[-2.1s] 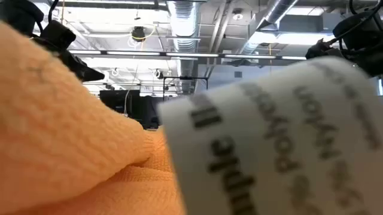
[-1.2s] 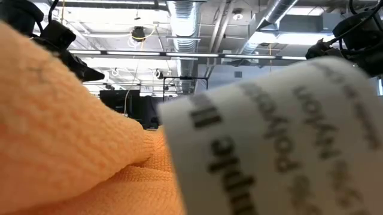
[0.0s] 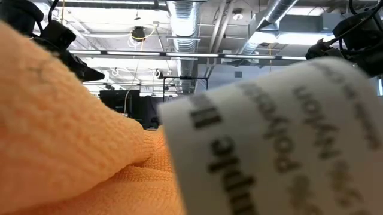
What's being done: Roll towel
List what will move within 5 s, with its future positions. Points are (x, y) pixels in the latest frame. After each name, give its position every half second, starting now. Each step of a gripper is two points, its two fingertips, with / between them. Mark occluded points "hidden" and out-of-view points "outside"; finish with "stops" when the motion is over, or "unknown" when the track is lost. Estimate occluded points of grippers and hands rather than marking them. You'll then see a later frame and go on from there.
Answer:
orange towel: (120, 146) (120, 146) (120, 146) (120, 146) (120, 146) (120, 146) (118, 146) (113, 146) (108, 146) (120, 149) (187, 122)
left gripper: (104, 77)/(104, 75) (104, 77)/(104, 75) (104, 77)/(104, 75) (96, 74)/(105, 61) (83, 70)/(107, 36) (69, 53)/(86, 39) (64, 43)/(75, 40) (69, 42)/(78, 39) (75, 41)/(81, 37) (78, 43)/(83, 39) (78, 43)/(83, 39)
right gripper: (306, 58)/(308, 55) (306, 58)/(308, 55) (306, 58)/(308, 55) (308, 64)/(305, 58) (311, 75)/(300, 63) outside outside outside outside (293, 182)/(266, 167) (238, 47)/(235, 44)

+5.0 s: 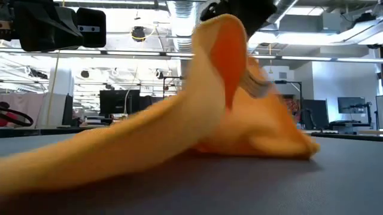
orange towel: (187, 122) (223, 133) (226, 134) (228, 135) (230, 136) (210, 122) (202, 122) (201, 124) stops
left gripper: (78, 43)/(83, 39) (93, 48)/(98, 44) (137, 97)/(150, 90) (170, 136)/(187, 127) (188, 158)/(202, 149) (155, 81)/(161, 75) (132, 71)/(135, 67) (126, 78)/(129, 73) (123, 84)/(126, 79) stops
right gripper: (238, 47)/(235, 44) (241, 103)/(237, 102) (249, 117)/(244, 115) (259, 124)/(255, 122) (272, 121)/(270, 119) (282, 69)/(280, 67) (242, 82)/(239, 79) (235, 105)/(231, 101) (240, 125)/(234, 122) (221, 113)/(217, 111) (188, 97)/(183, 93)

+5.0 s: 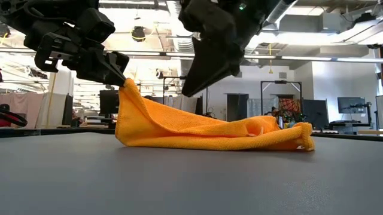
orange towel: (201, 127) (201, 127) (201, 127) (201, 127) (200, 127) (198, 128) (196, 129) (195, 130) (199, 122) (206, 81) (185, 60)
left gripper: (123, 85)/(126, 81) (123, 85)/(126, 81) (123, 85)/(126, 81) (122, 85)/(125, 81) (122, 85)/(125, 81) (121, 86)/(125, 81) (121, 86)/(124, 81) (120, 86)/(124, 81) (124, 74)/(128, 69) (141, 24)/(144, 20) outside
right gripper: (188, 97)/(183, 93) (186, 100)/(180, 96) (180, 97)/(188, 104) (200, 106)/(209, 115) (227, 122)/(231, 123) (222, 121)/(227, 121) (218, 120)/(222, 119) (216, 120)/(219, 118) (218, 101)/(221, 100) (215, 25)/(218, 24) outside

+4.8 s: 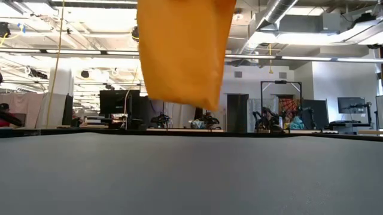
orange towel: (185, 43) (184, 87) (186, 102) (188, 117) (185, 129) (179, 139) (175, 147) (177, 146) (194, 141) stops
left gripper: outside (109, 43)/(114, 33) (106, 63)/(109, 56) (102, 82)/(105, 79) (103, 95)/(106, 93) (107, 103)/(110, 101) (111, 111)/(115, 107) (110, 117)/(114, 113) (110, 117)/(114, 113) (113, 133)/(129, 129) (116, 148)/(141, 143)
right gripper: outside (239, 45)/(242, 44) (215, 57)/(219, 56) (190, 69)/(195, 69) (178, 79)/(182, 79) (173, 88)/(177, 88) (163, 103)/(166, 103) (172, 135)/(176, 134) (217, 129)/(220, 128) (234, 121)/(236, 120) (248, 115)/(251, 114)

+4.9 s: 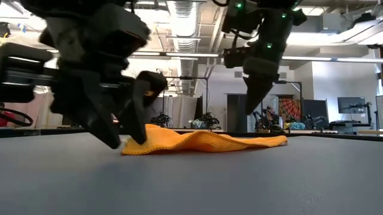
orange towel: (194, 141) (194, 141) (197, 141) (195, 139) (194, 139) (194, 139) (183, 118) (182, 86) (179, 79) (174, 79) (170, 79)
left gripper: (116, 146)/(141, 142) (117, 155)/(139, 149) (132, 153)/(143, 149) (128, 143)/(135, 139) (126, 140)/(134, 136) (127, 138)/(135, 134) (125, 71)/(131, 67) outside outside outside (102, 26)/(105, 25)
right gripper: (247, 115)/(250, 113) (254, 119)/(257, 118) (275, 123)/(278, 122) (278, 127)/(283, 126) (282, 137)/(290, 141) (284, 141)/(291, 145) (277, 126)/(282, 127) (263, 54)/(266, 55) (252, 38)/(255, 38) (243, 39)/(246, 39) (233, 39)/(236, 39)

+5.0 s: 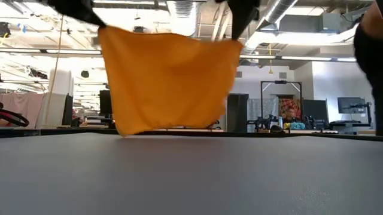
orange towel: (170, 79) (166, 96) (163, 113) (160, 126) (158, 128) (156, 128) (156, 127) (163, 134) (168, 139) stops
left gripper: (102, 26)/(105, 25) (93, 51)/(97, 49) (84, 75)/(88, 73) (87, 94)/(91, 92) (100, 99)/(103, 97) (106, 97)/(109, 96) (110, 95)/(113, 93) (110, 94)/(114, 91) (101, 108)/(107, 106) (92, 126)/(99, 122) (90, 128)/(95, 126)
right gripper: (233, 39)/(236, 39) (239, 67)/(243, 67) (245, 94)/(249, 94) (243, 113)/(247, 113) (239, 122)/(244, 122) (239, 127)/(244, 127) (242, 126)/(246, 126) (252, 126)/(257, 125) (263, 126)/(267, 124) (256, 126)/(259, 125) (244, 136)/(250, 134)

